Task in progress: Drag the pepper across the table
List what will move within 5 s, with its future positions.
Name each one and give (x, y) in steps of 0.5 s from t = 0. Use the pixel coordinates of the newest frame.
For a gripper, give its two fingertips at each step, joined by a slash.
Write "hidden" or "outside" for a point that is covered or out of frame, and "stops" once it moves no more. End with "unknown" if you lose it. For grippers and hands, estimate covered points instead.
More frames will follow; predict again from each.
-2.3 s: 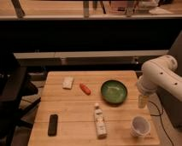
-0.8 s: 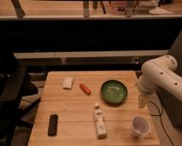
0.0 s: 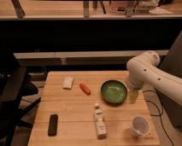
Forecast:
robot's right gripper: (131, 100)/(125, 80) (124, 96)/(116, 77) (117, 93)/(107, 75) (112, 91)/(101, 74) (109, 88)/(97, 73) (107, 87)/(94, 73) (106, 86)/(92, 73) (105, 85)/(90, 73) (104, 85)/(88, 74) (102, 85)/(87, 76) (101, 85)/(85, 77)

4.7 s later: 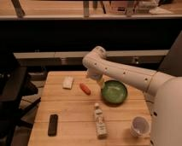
red pepper: (85, 89) (85, 89) (85, 89) (85, 89) (85, 89) (85, 89) (85, 89) (85, 89) (86, 89) (86, 90) (86, 93)
robot's right gripper: (102, 86)/(86, 77) (100, 86)/(84, 78) (99, 86)/(83, 79) (97, 87)/(81, 81) (95, 87)/(80, 82) (95, 88)/(79, 83) (94, 89)/(79, 84) (94, 89)/(79, 85) (94, 89)/(78, 85) (92, 90)/(80, 87) (89, 90)/(83, 89)

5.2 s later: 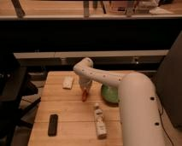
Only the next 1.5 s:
red pepper: (85, 95) (87, 96) (90, 97) (91, 98)
robot's right gripper: (87, 91)/(85, 90) (90, 91)/(89, 91) (90, 93)/(89, 92) (92, 93)/(90, 93)

